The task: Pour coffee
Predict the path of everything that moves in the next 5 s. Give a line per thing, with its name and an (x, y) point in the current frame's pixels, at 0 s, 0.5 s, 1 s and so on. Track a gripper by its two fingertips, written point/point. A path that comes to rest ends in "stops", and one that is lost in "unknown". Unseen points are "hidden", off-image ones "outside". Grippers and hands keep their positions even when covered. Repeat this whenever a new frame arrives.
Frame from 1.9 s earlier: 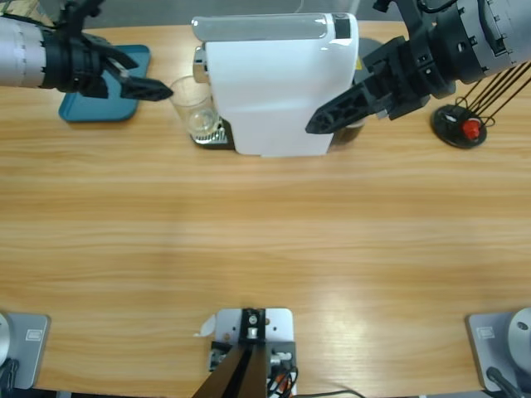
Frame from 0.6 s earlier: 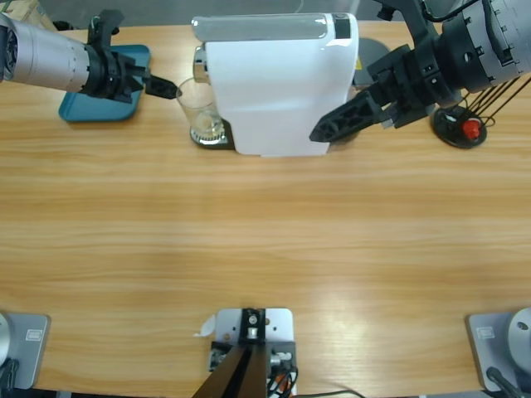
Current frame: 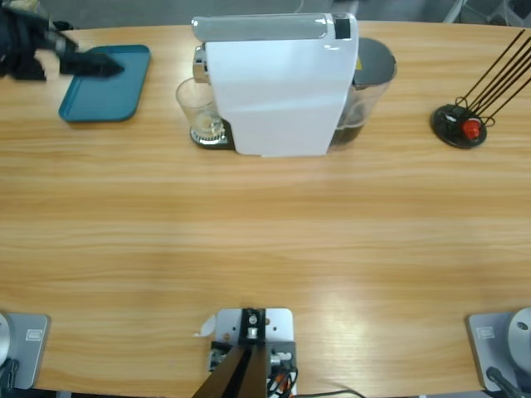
left gripper: (79, 46)/(124, 69) (81, 64)/(125, 92) (82, 82)/(125, 115) (85, 91)/(127, 126) (88, 92)/(129, 128) (90, 93)/(131, 129) (91, 94)/(132, 129) (93, 95)/(133, 130) (85, 92)/(121, 138) (77, 100)/(107, 155) (72, 119)/(93, 181)
right gripper: outside outside outside outside (342, 5)/(341, 7) (340, 9)/(339, 11) outside outside outside (478, 85)/(438, 142) (483, 122)/(450, 187)

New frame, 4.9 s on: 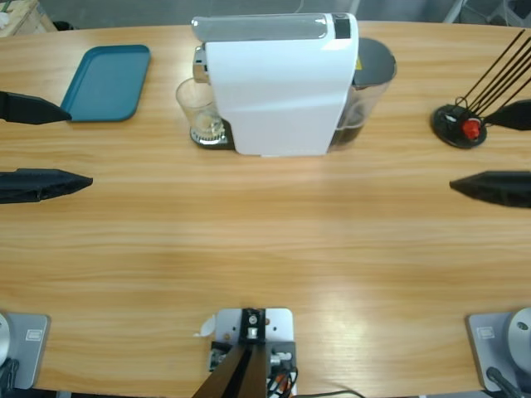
left gripper: (72, 118)/(93, 180) (72, 123)/(93, 186) (72, 127)/(91, 189) (71, 132)/(90, 196) (61, 140)/(76, 208) (55, 139)/(69, 208) (55, 140)/(69, 208) (53, 138)/(68, 202) (44, 127)/(65, 181) (40, 122)/(63, 172) (44, 120)/(67, 169)
right gripper: (483, 120)/(450, 184) (485, 129)/(452, 197) (481, 124)/(449, 191) (480, 122)/(446, 188) (475, 109)/(442, 175) (473, 105)/(439, 171) (474, 103)/(439, 168) (476, 102)/(440, 167) (476, 102)/(439, 167) (473, 103)/(436, 167) (466, 106)/(428, 168)

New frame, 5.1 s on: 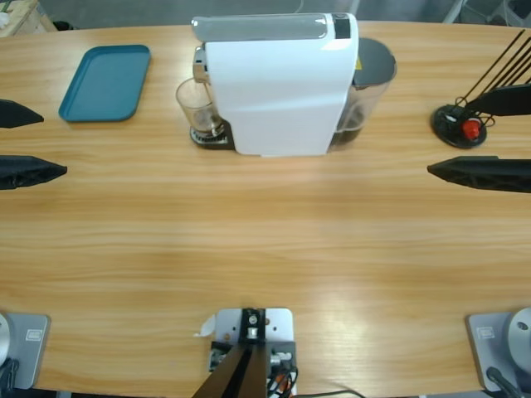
left gripper: (44, 119)/(67, 169) (45, 120)/(68, 169) (45, 121)/(68, 170) (45, 121)/(69, 171) (51, 123)/(75, 172) (67, 118)/(91, 168) (116, 97)/(139, 151) (141, 95)/(161, 140) (159, 87)/(177, 128) (175, 80)/(193, 119) (193, 82)/(209, 121)
right gripper: (465, 106)/(426, 168) (449, 104)/(421, 183) (441, 106)/(417, 192) (437, 109)/(416, 197) (436, 108)/(414, 197) (433, 112)/(411, 198) (423, 122)/(403, 203) (411, 127)/(392, 205) (393, 130)/(375, 204) (380, 128)/(363, 198) (373, 127)/(356, 195)

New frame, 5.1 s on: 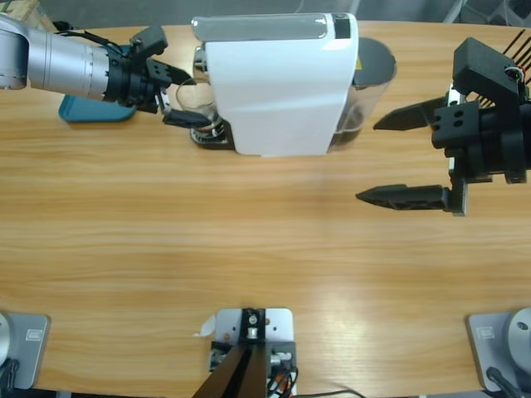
clear glass cup: (199, 108) (199, 107) (199, 106) (199, 105) (199, 105) (200, 105) (195, 112) (154, 95) (85, 71) (76, 74) (85, 70)
left gripper: (197, 84)/(212, 123) (196, 77)/(213, 116) (195, 72)/(213, 110) (196, 71)/(214, 109) (200, 74)/(217, 111) (203, 76)/(218, 110) (197, 85)/(213, 118) (149, 66)/(169, 99) (73, 47)/(104, 66) (66, 50)/(92, 66) (76, 46)/(101, 61)
right gripper: (373, 128)/(355, 196) (370, 127)/(352, 195) (368, 127)/(351, 194) (367, 129)/(349, 195) (365, 130)/(348, 196) (365, 130)/(348, 196) (365, 130)/(348, 196) (364, 128)/(348, 193) (361, 129)/(344, 192) (360, 129)/(344, 193) (357, 133)/(340, 196)

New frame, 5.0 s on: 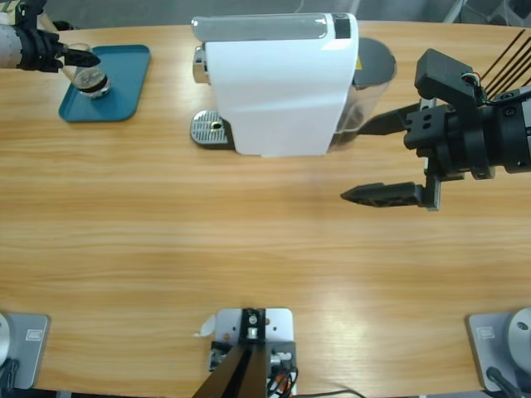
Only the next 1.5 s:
left gripper: (76, 46)/(101, 61) (86, 51)/(111, 66) (68, 89)/(97, 106) (49, 127)/(83, 147)
right gripper: (357, 133)/(340, 196) (357, 133)/(340, 196) (365, 135)/(349, 200) (373, 138)/(358, 205)

